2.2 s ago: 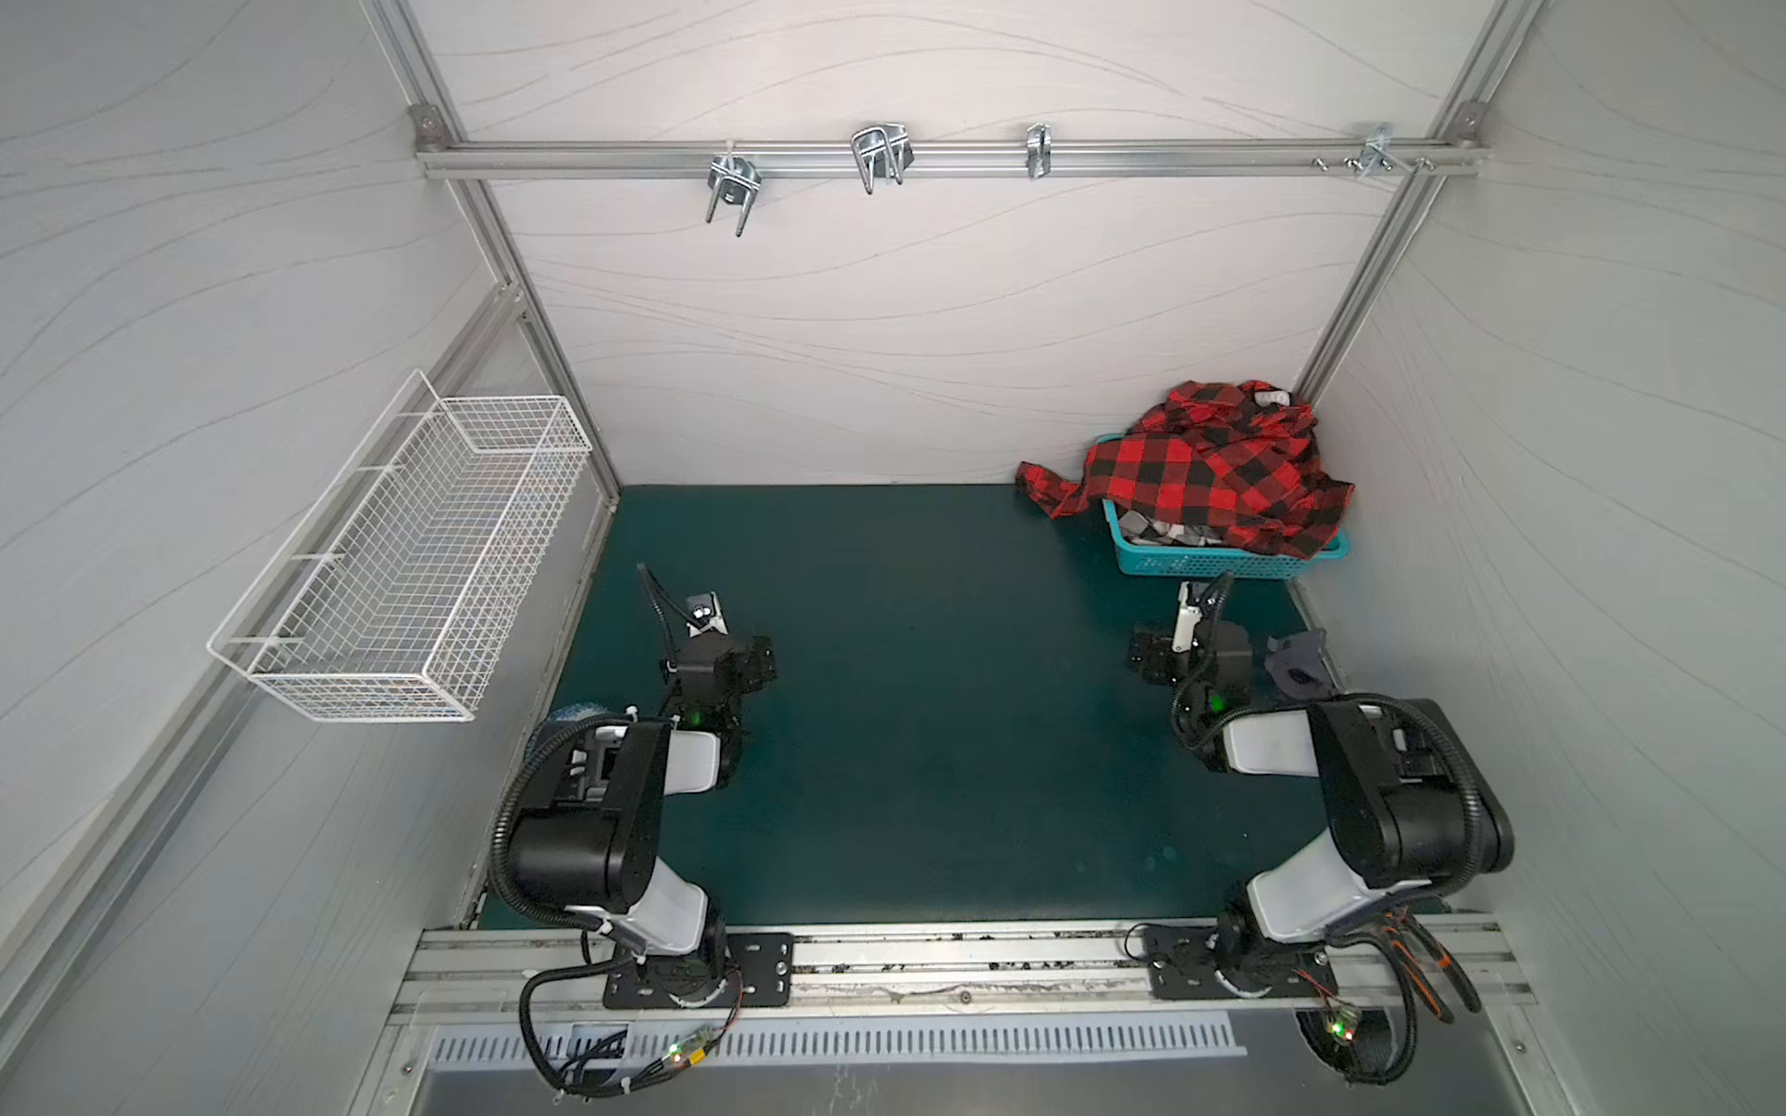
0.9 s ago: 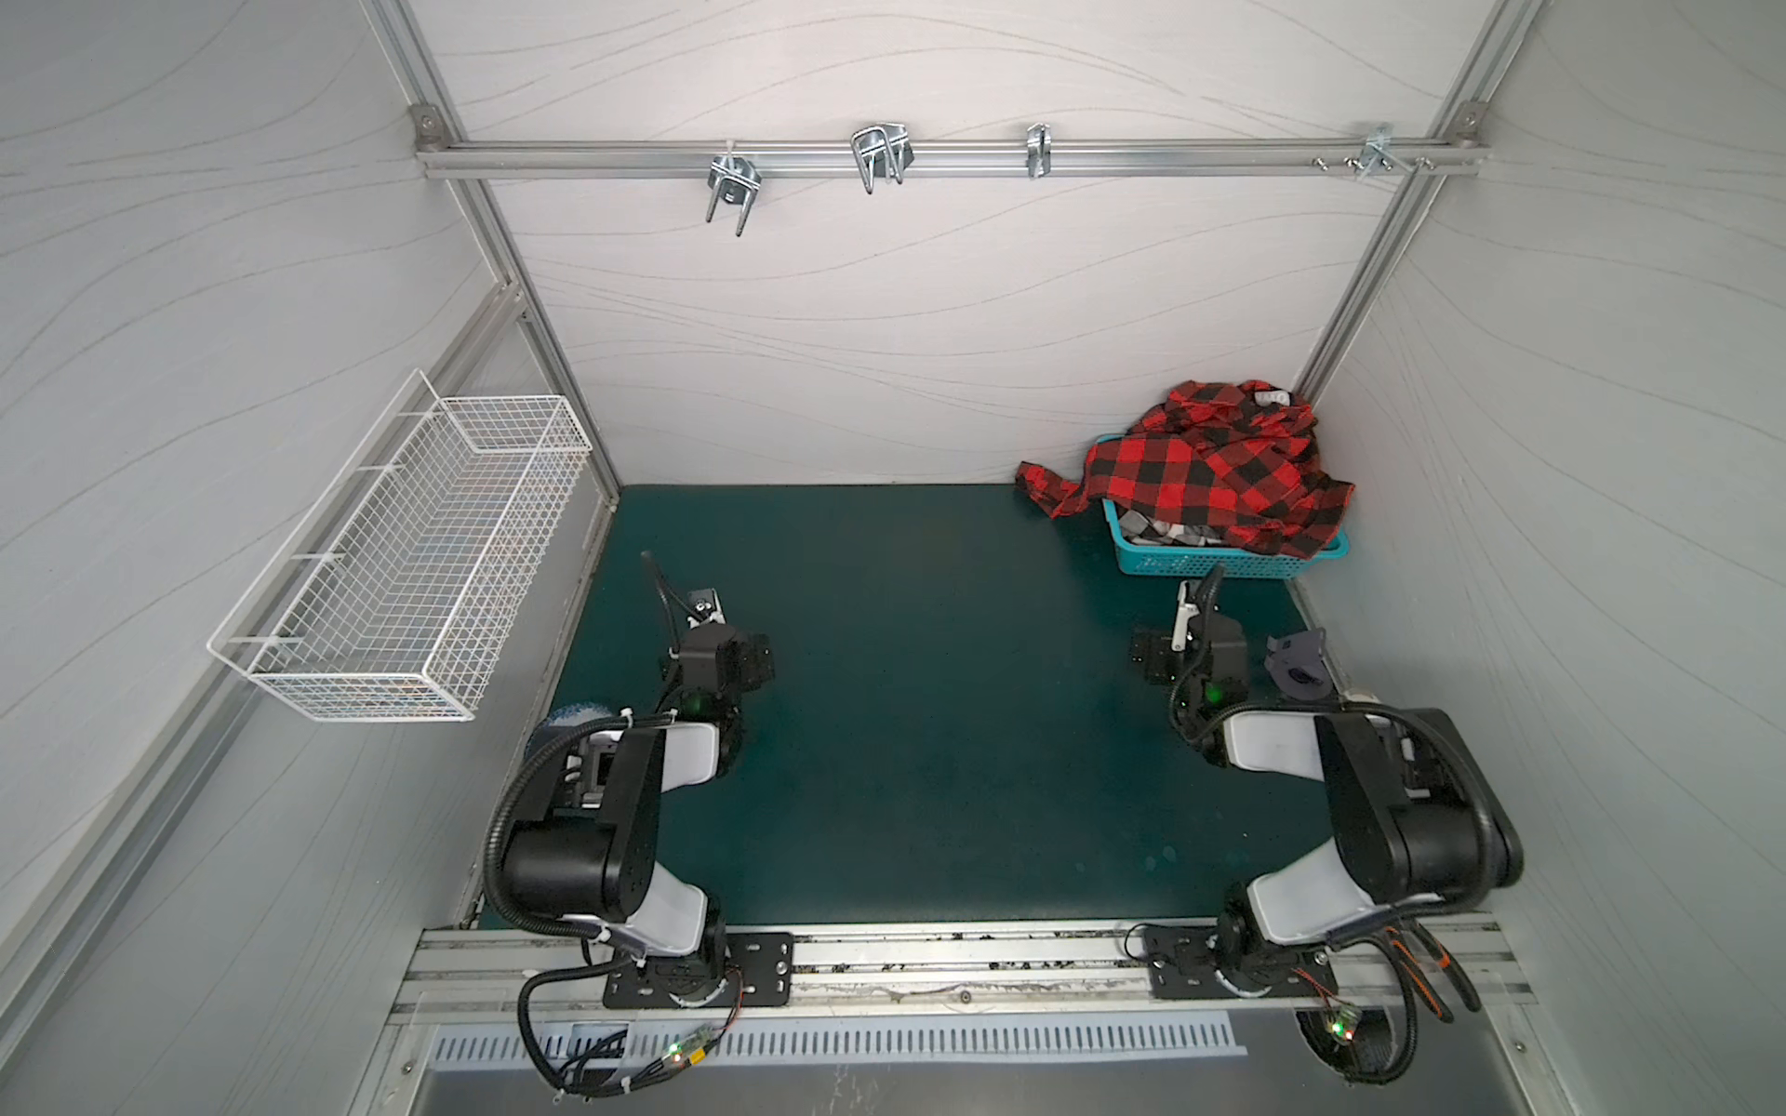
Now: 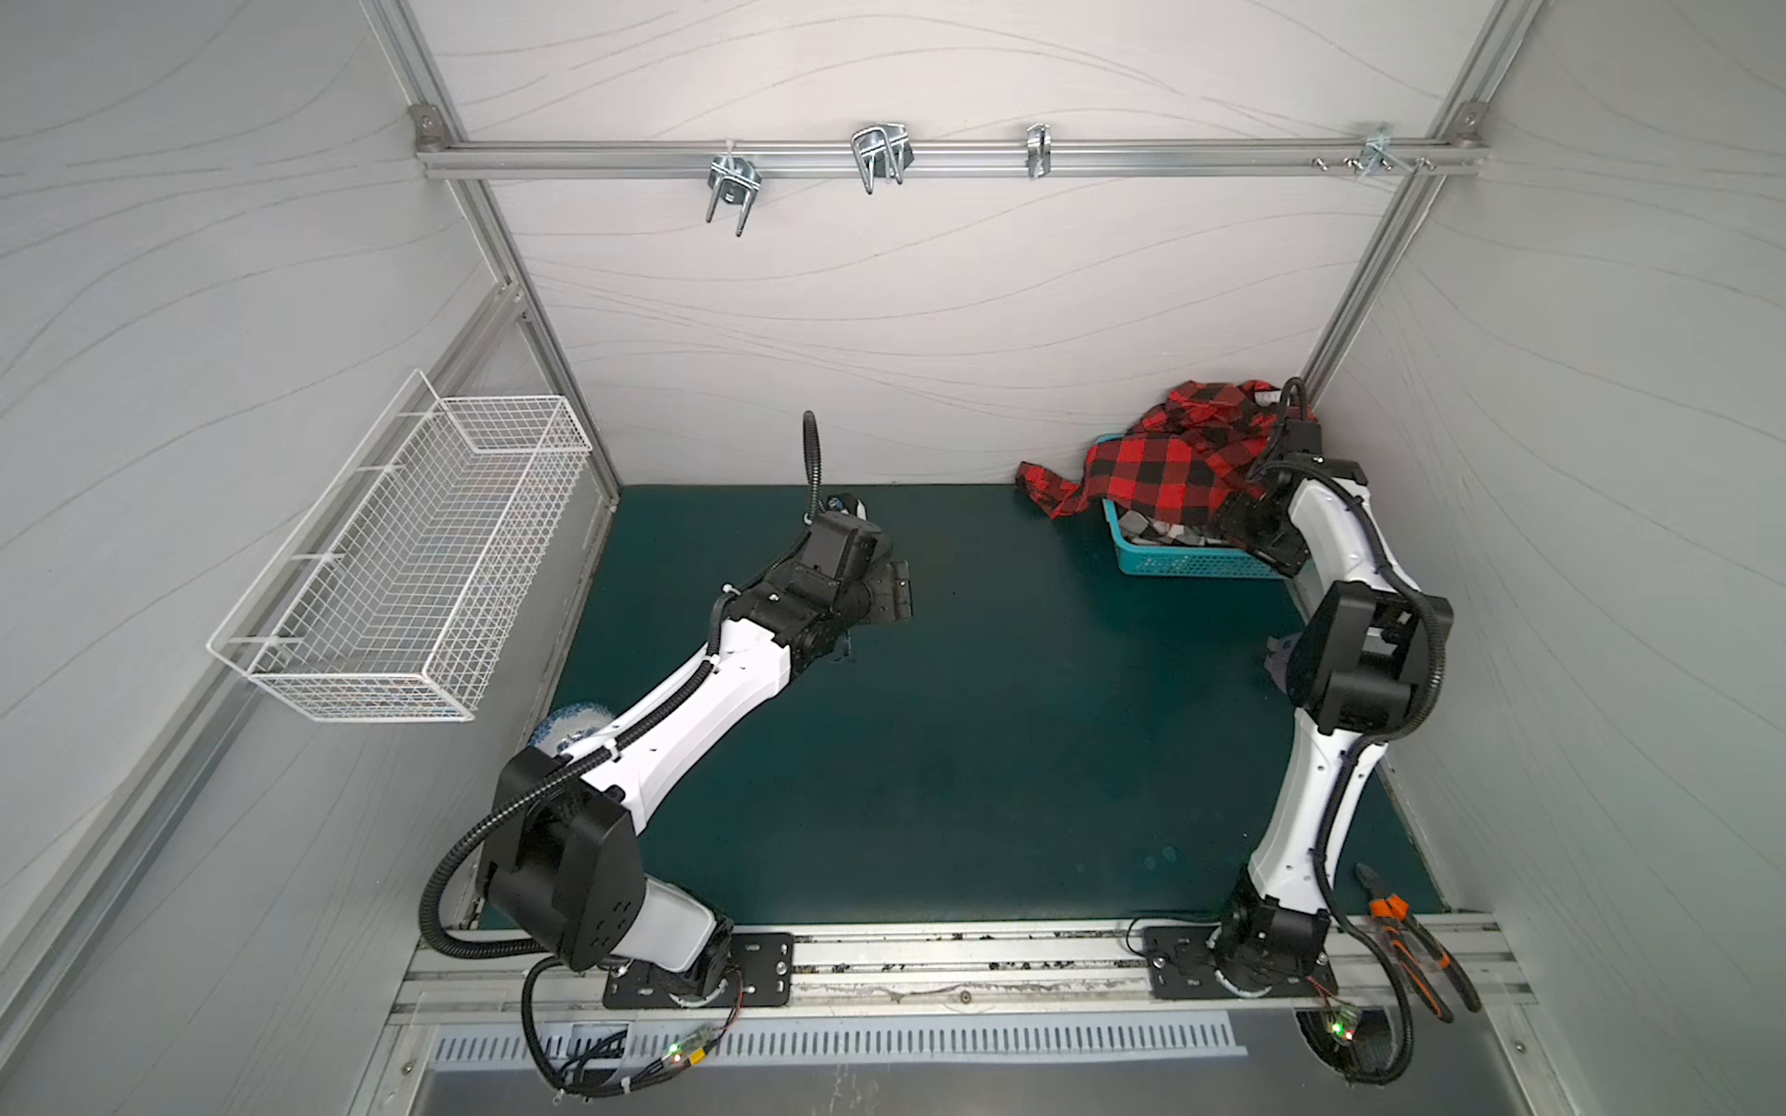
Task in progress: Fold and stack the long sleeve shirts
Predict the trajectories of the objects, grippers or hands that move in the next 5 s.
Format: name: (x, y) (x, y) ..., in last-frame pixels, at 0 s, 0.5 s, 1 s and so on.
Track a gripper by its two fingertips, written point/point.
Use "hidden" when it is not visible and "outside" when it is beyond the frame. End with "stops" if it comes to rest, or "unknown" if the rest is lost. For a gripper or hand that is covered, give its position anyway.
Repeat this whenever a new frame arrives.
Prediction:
red and black plaid shirt: (1211, 469) (1211, 469) (1211, 469) (1211, 469) (1210, 469) (1176, 449) (1044, 565) (954, 682) (954, 683) (950, 651) (935, 625)
left gripper: (865, 578)/(890, 605) (865, 578)/(890, 605) (862, 589)/(887, 617) (865, 595)/(892, 623) (868, 601)/(896, 629) (857, 591)/(887, 617) (822, 628)/(852, 653) (823, 680)/(840, 709) (870, 699)/(861, 735) (866, 646)/(862, 665) (853, 586)/(856, 597)
right gripper: (1233, 513)/(1256, 502) (1239, 490)/(1261, 476) (1236, 465)/(1261, 448) (1233, 467)/(1255, 450) (1229, 474)/(1243, 462) (1194, 416)/(1201, 408) (1082, 508)/(1087, 498) (1014, 670)/(1019, 652) (1021, 743)/(1024, 713) (1004, 743)/(1007, 713) (964, 734)/(966, 704)

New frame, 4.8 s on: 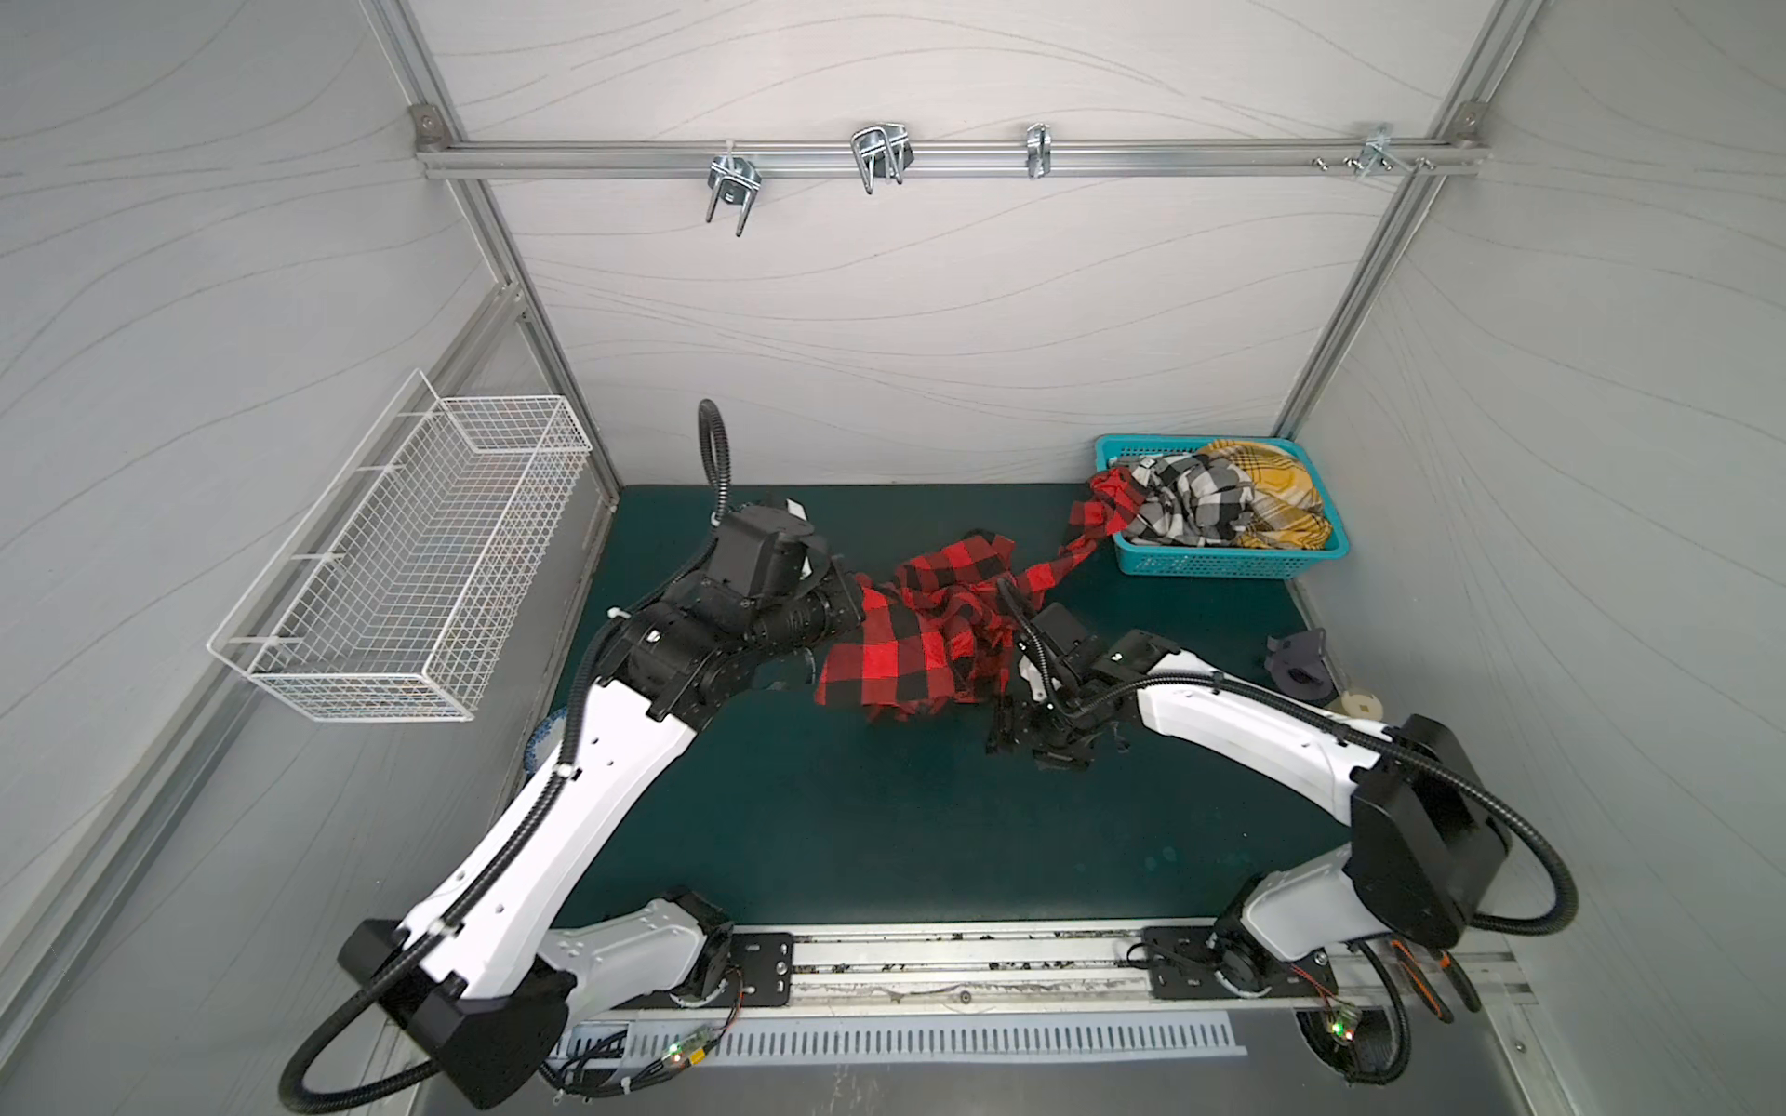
red and black plaid shirt: (946, 622) (912, 631) (887, 625) (896, 622) (921, 614) (966, 601) (966, 632) (964, 648) (976, 652) (1048, 662) (1040, 676)
left gripper: (851, 589)/(854, 600) (857, 580)/(860, 591) (865, 522)/(871, 533) (869, 514)/(875, 525) (843, 531)/(848, 542) (857, 604)/(860, 615) (861, 679)/(864, 692) (860, 706)/(862, 720) (873, 699)/(876, 713) (919, 698)/(920, 714) (890, 657)/(885, 685)
right gripper: (994, 737)/(996, 706) (904, 728)/(907, 700) (868, 734)/(868, 703) (863, 718)/(866, 692) (960, 636)/(960, 622) (1055, 579)/(1055, 566) (1027, 640)/(1029, 622) (1010, 657)/(1013, 643) (1059, 637)/(1061, 626) (1206, 642)/(1206, 631) (1192, 690)/(1192, 679)

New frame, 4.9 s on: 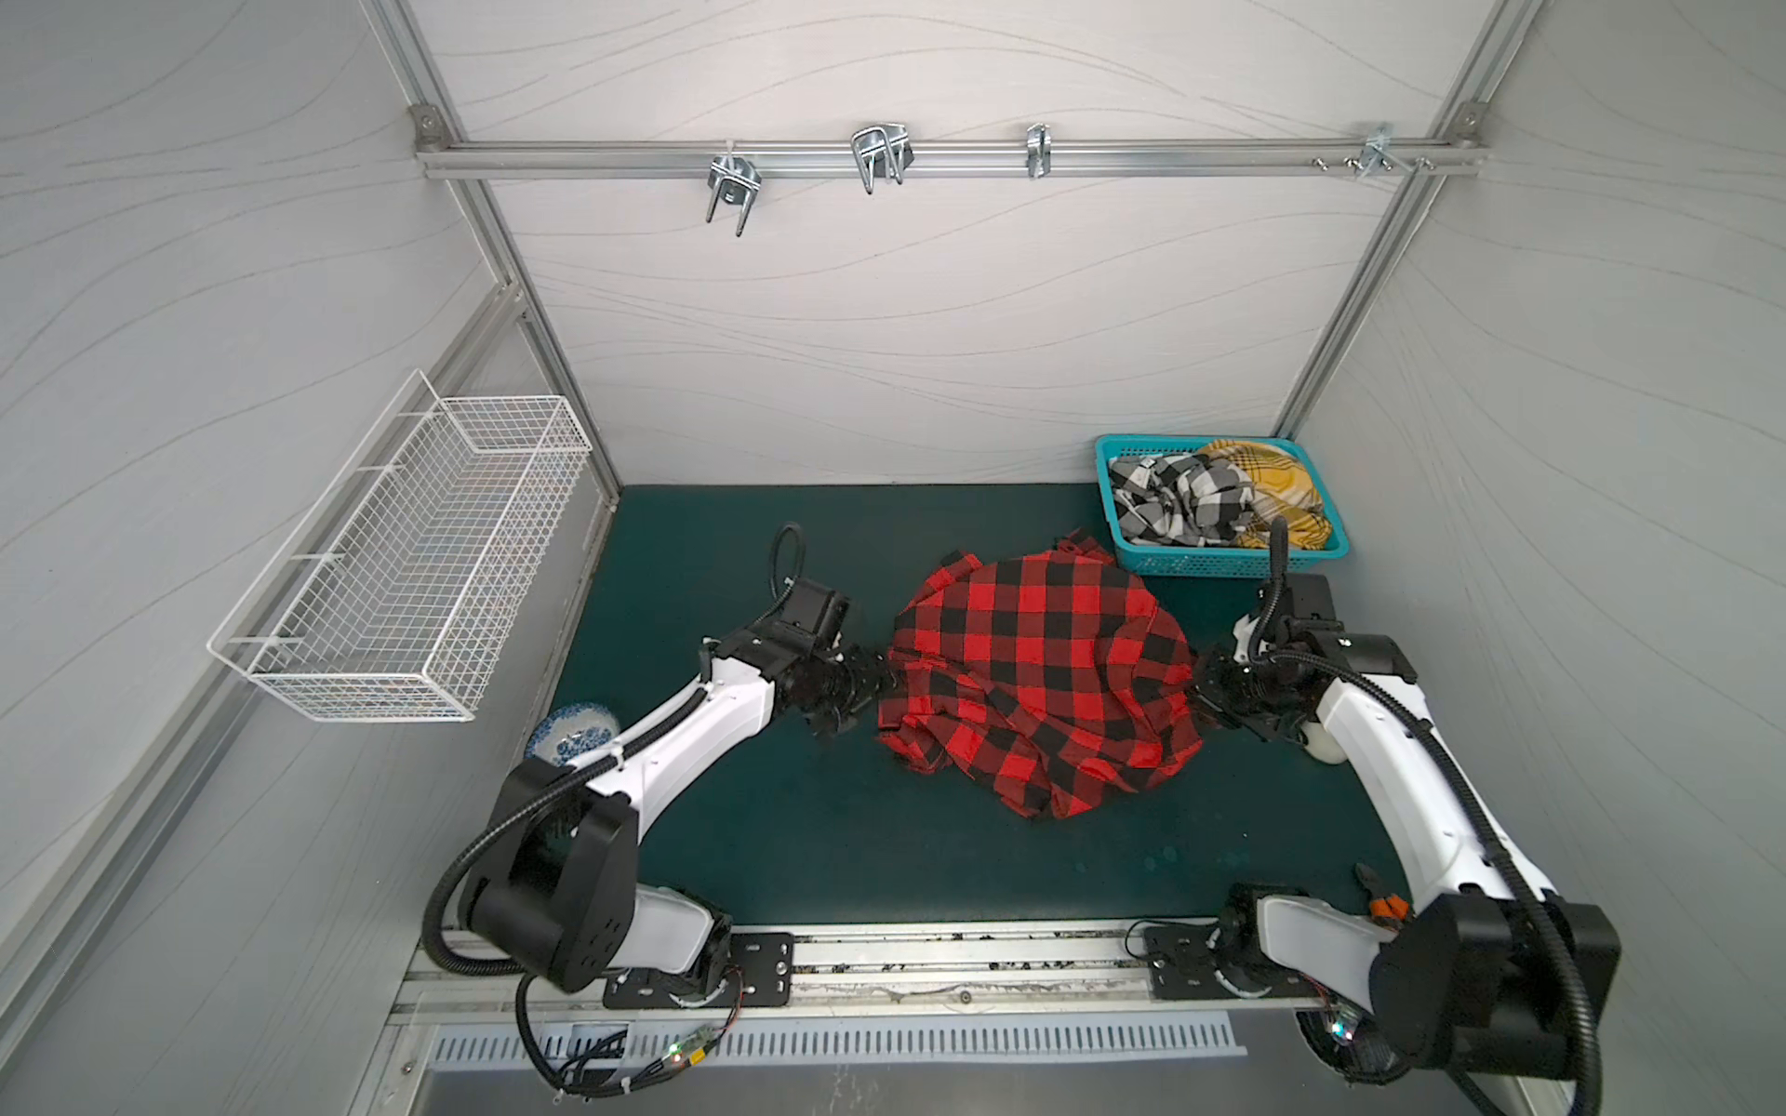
red and black plaid shirt: (1041, 675) (1038, 678) (1038, 678) (1005, 662) (972, 646) (966, 653) (968, 653) (968, 653) (968, 653) (993, 646) (1004, 650)
left gripper: (887, 667)/(885, 692) (899, 619)/(887, 658) (899, 642)/(896, 653) (852, 647)/(851, 659) (806, 653)/(805, 664) (790, 717)/(779, 751) (794, 655)/(779, 691) (799, 647)/(785, 677) (799, 660)/(791, 674) (791, 610)/(790, 621) (793, 579)/(793, 591)
right gripper: (1194, 689)/(1194, 678) (1183, 692)/(1183, 681) (1180, 689)/(1180, 678) (1174, 663)/(1174, 652) (1167, 637)/(1167, 626) (1164, 672)/(1164, 658) (1164, 690)/(1164, 672) (1164, 697)/(1162, 676) (1161, 700)/(1156, 673) (1145, 727)/(1146, 697) (1124, 758)/(1125, 729)

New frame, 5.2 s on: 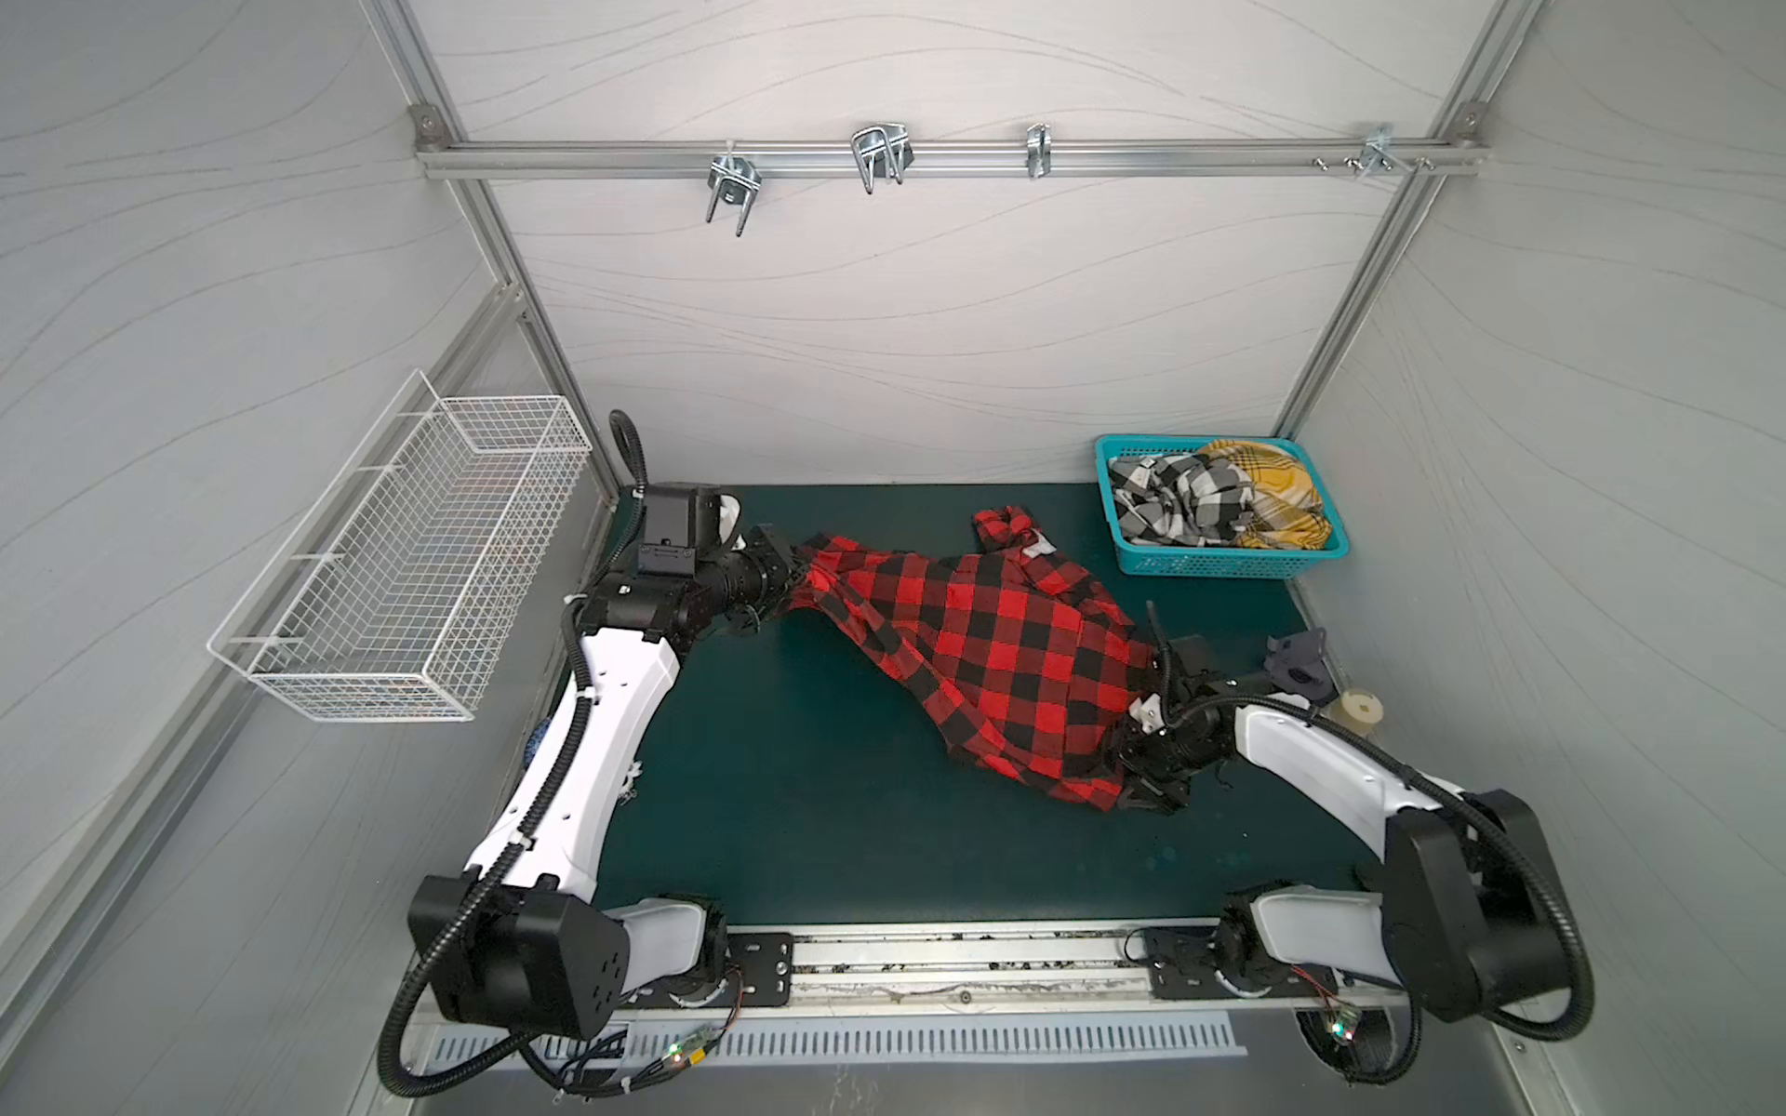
red and black plaid shirt: (1007, 653) (1005, 656) (997, 584) (989, 512) (972, 585) (961, 638) (977, 636) (997, 626) (1015, 617) (1003, 619) (991, 627)
left gripper: (795, 569)/(795, 580) (787, 586)/(787, 597) (744, 527)/(745, 538) (701, 468)/(703, 479) (749, 614)/(748, 625) (775, 710)/(773, 721) (794, 663)/(793, 674) (812, 594)/(813, 605) (829, 530)/(832, 542) (826, 539)/(827, 550) (816, 554)/(816, 565)
right gripper: (1113, 773)/(1113, 745) (1111, 756)/(1111, 745) (1160, 634)/(1160, 623) (1210, 513)/(1210, 502) (1161, 613)/(1162, 601) (1141, 675)/(1144, 662) (1076, 707)/(1077, 689) (1005, 734)/(1002, 711) (939, 755)/(934, 728) (966, 719)/(964, 705) (1000, 718)/(1000, 704)

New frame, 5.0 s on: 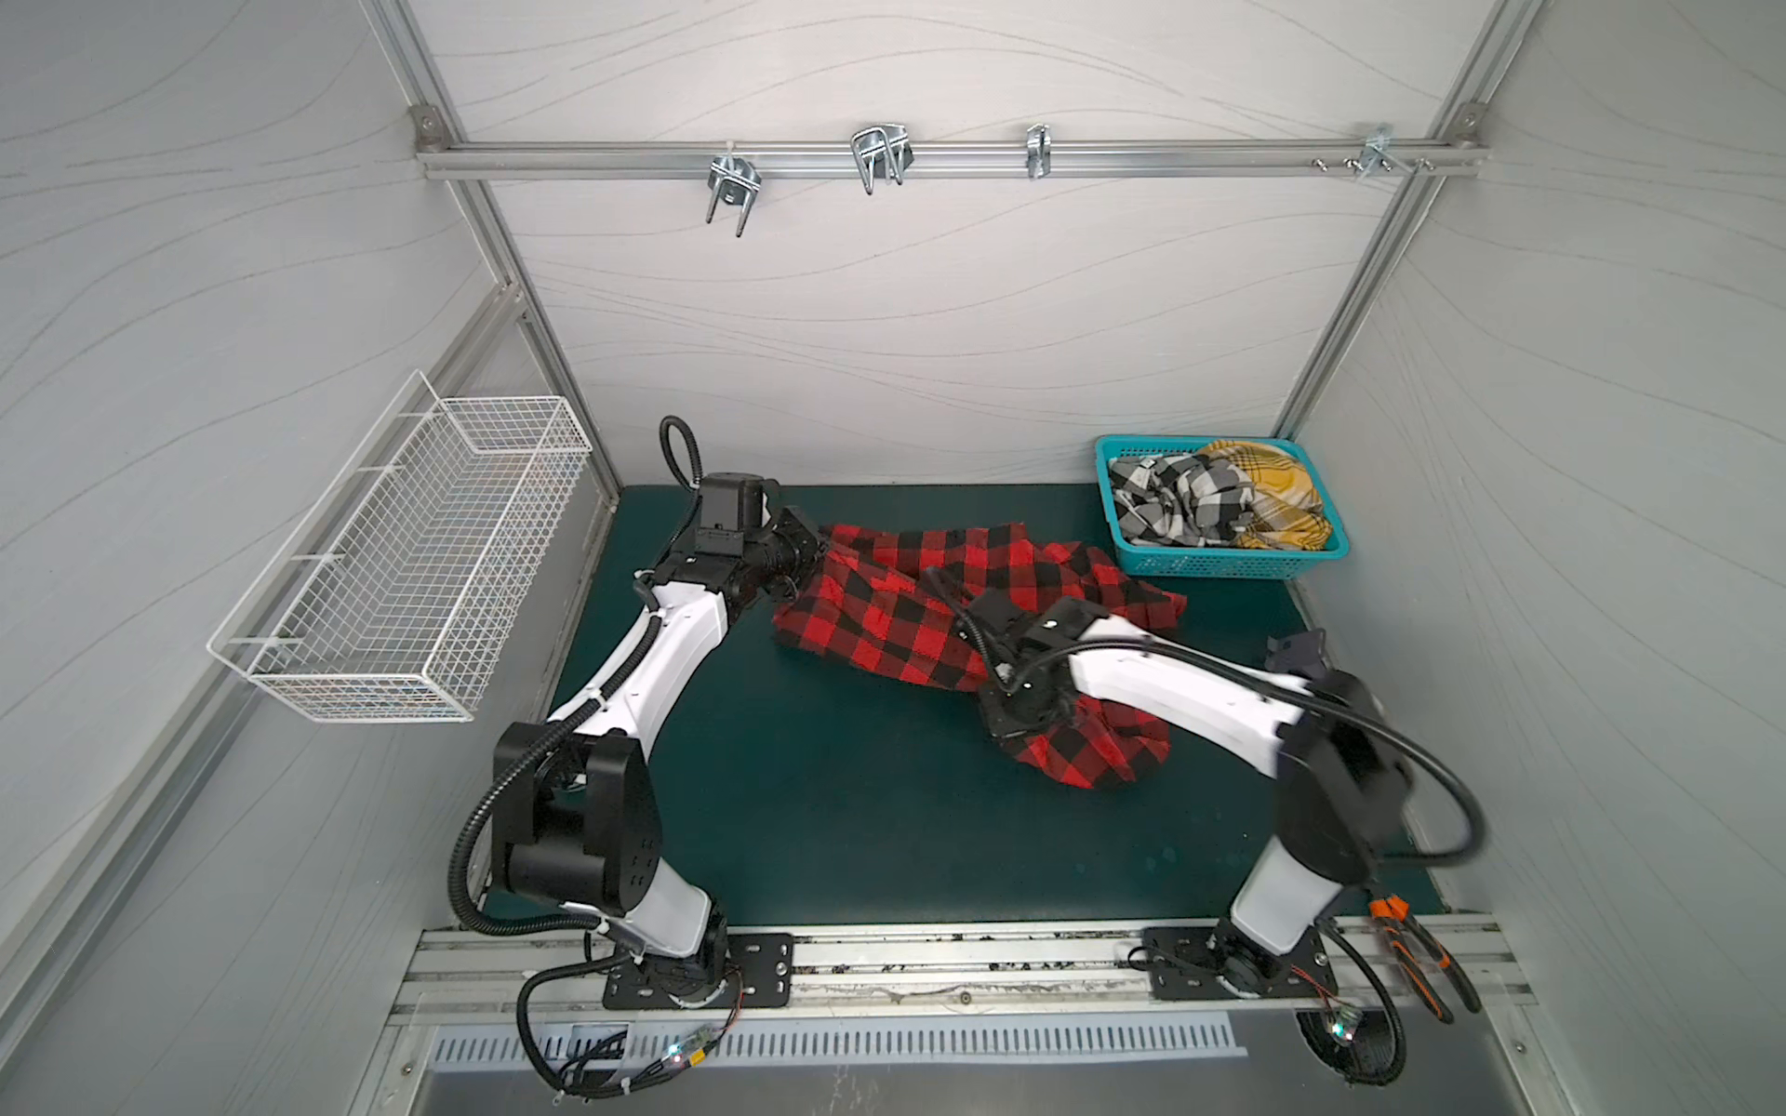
red and black plaid shirt: (994, 625) (963, 653) (973, 666) (971, 662) (971, 661) (971, 661) (971, 660) (970, 655) (968, 650) stops
left gripper: (818, 552)/(818, 564) (792, 580)/(792, 591) (787, 593)/(785, 607) (808, 620)/(795, 647) (794, 609)/(782, 642) (799, 632)/(782, 665) (801, 643)/(787, 668) (796, 665)/(789, 681) (789, 689)/(786, 700) (785, 689)/(782, 700) (784, 614)/(781, 625)
right gripper: (994, 717)/(994, 703) (1086, 731)/(1086, 717) (1119, 726)/(1117, 701) (1033, 814)/(1023, 786) (1037, 836)/(1018, 811) (1048, 834)/(1030, 813) (1037, 845)/(1027, 831) (1044, 760)/(1041, 748) (1067, 669)/(1067, 655) (1087, 707)/(1087, 693) (1105, 614)/(1105, 603)

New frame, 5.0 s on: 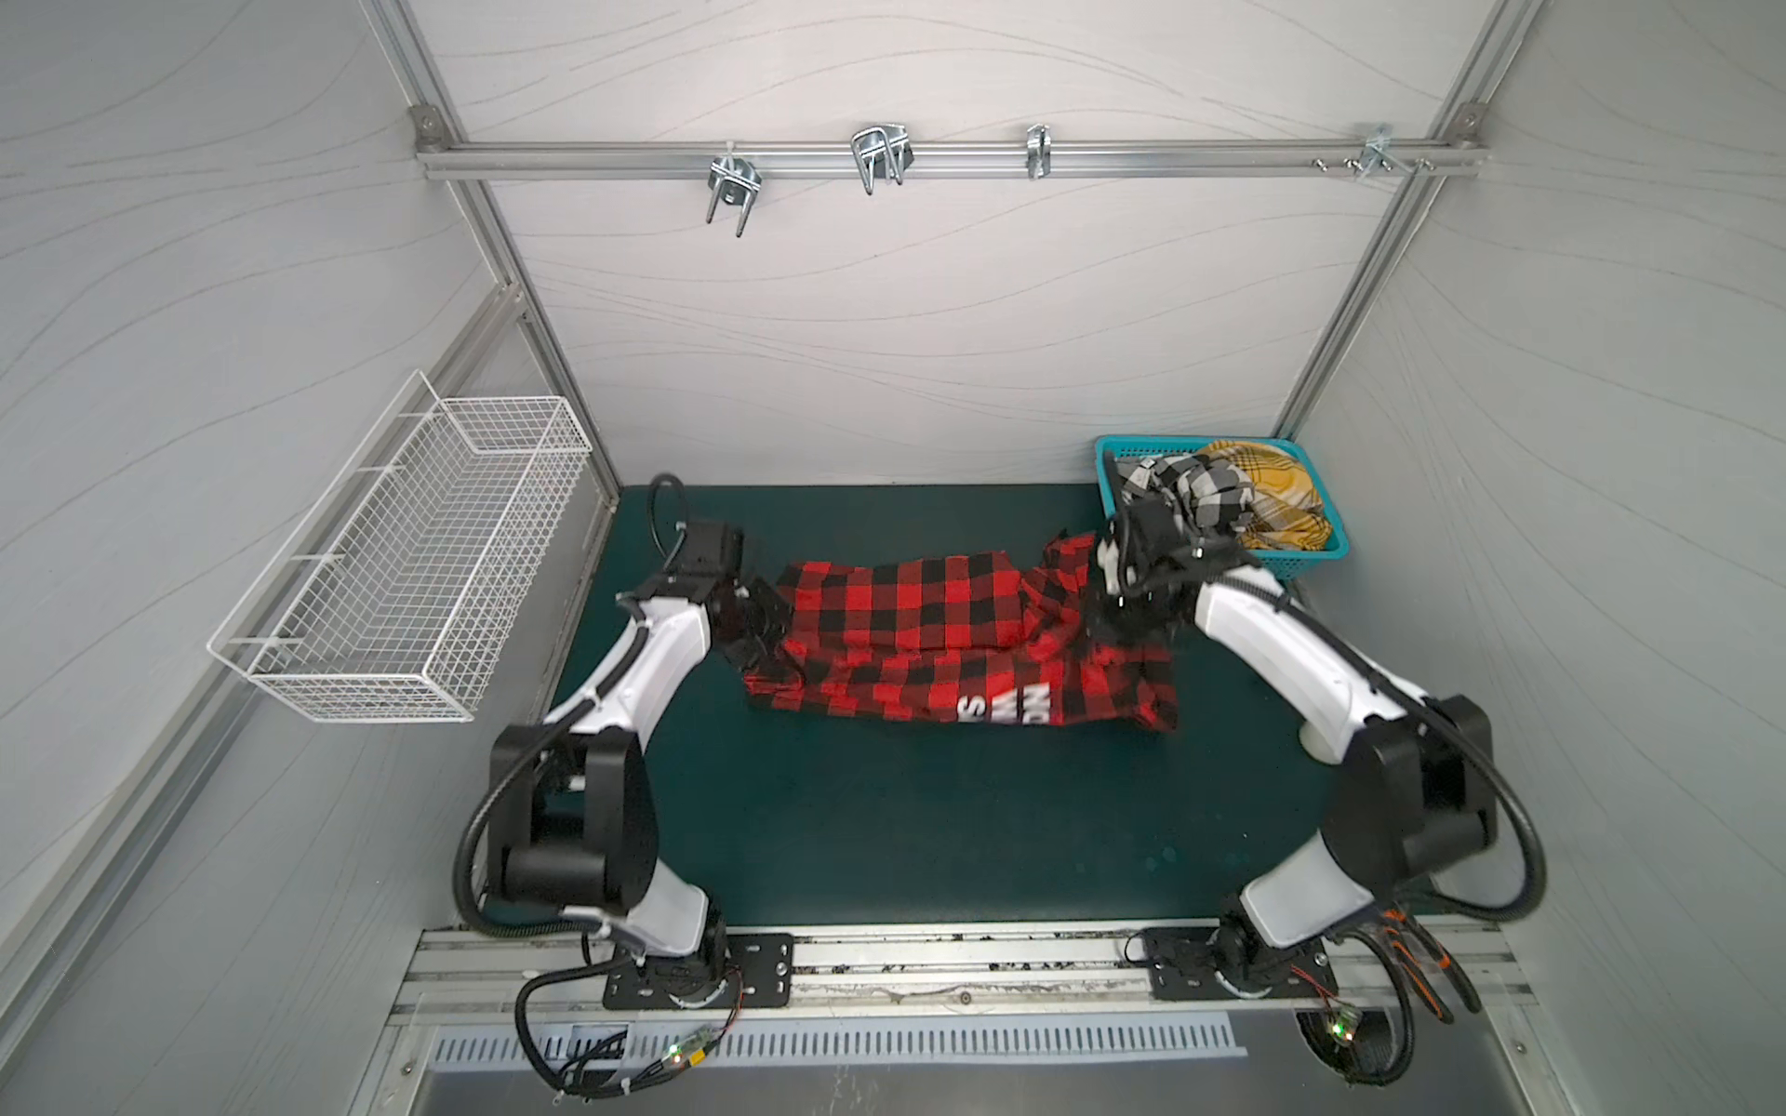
red and black plaid shirt: (963, 642) (949, 549) (943, 644) (946, 670) (944, 670) (941, 666) (954, 653) stops
left gripper: (784, 614)/(781, 625) (740, 512)/(741, 523) (762, 711)/(759, 723) (781, 759)/(778, 770) (773, 754)/(770, 766) (756, 719)/(753, 730) (778, 652)/(774, 664) (790, 673)/(777, 695) (792, 702)/(781, 719) (785, 702)/(774, 722) (809, 631)/(790, 664)
right gripper: (1105, 614)/(1105, 603) (1138, 507)/(1140, 496) (1130, 728)/(1130, 717) (1119, 758)/(1119, 747) (1120, 756)/(1120, 744) (1119, 737)/(1119, 726) (1109, 677)/(1108, 665) (1112, 698)/(1110, 681) (1102, 738)/(1099, 721) (1085, 711)/(1084, 695) (1027, 586)/(1032, 561)

